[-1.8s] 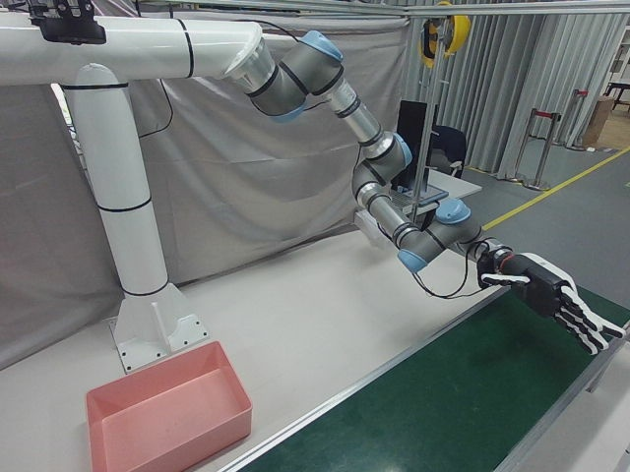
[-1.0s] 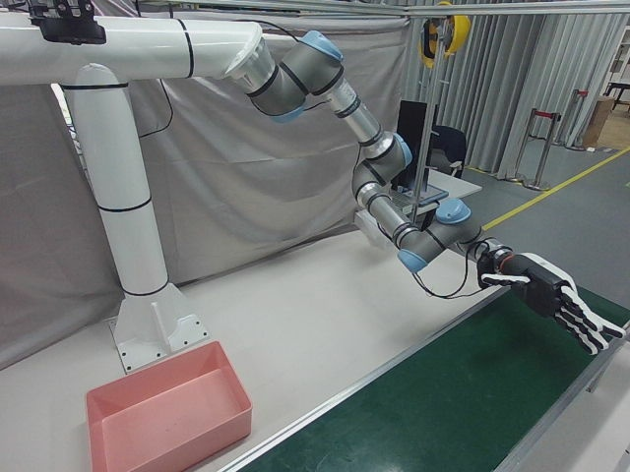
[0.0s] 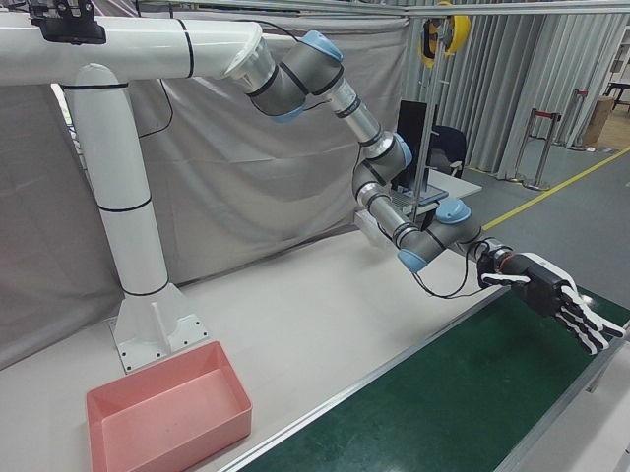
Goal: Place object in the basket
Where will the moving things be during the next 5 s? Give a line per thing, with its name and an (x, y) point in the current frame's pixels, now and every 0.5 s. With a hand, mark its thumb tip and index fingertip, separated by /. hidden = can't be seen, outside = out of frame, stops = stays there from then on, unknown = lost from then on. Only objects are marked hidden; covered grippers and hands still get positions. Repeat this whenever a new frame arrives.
yellow-capped drink bottle: hidden hidden hidden hidden hidden (286, 470) (298, 470) (319, 470) (339, 465) (356, 455) (372, 443)
five-fingered robot hand: (482, 277)/(624, 334) (482, 277)/(624, 334) (482, 277)/(624, 334) (482, 279)/(625, 337) (480, 283)/(626, 345) (478, 286)/(627, 353) (465, 303)/(616, 382) (440, 328)/(592, 427) (411, 344)/(558, 461) (385, 359)/(513, 470) (361, 373)/(464, 470)

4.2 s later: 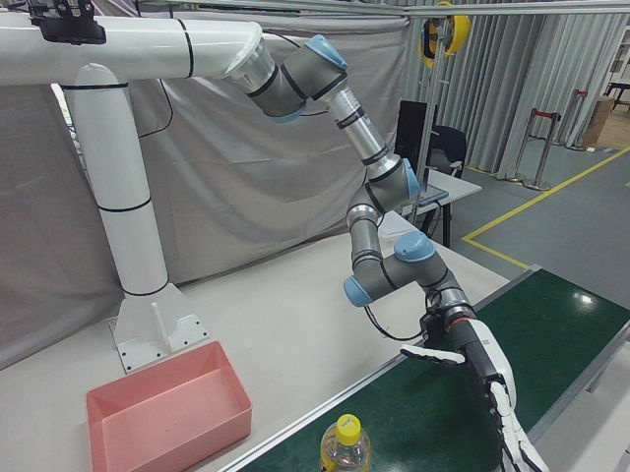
yellow-capped drink bottle: (345, 463) (361, 451) (377, 439) (387, 432) (390, 422) (373, 406) (287, 395) (202, 384) (160, 372) (166, 362) (181, 377)
five-fingered robot hand: (402, 349)/(547, 470) (377, 363)/(498, 470) (353, 378)/(449, 470) (347, 396)/(409, 470) (346, 408)/(379, 461) (346, 409)/(359, 432) (275, 386)/(269, 416) (203, 362)/(179, 401) (168, 346)/(135, 388) (175, 337)/(142, 376) (175, 319)/(129, 382)

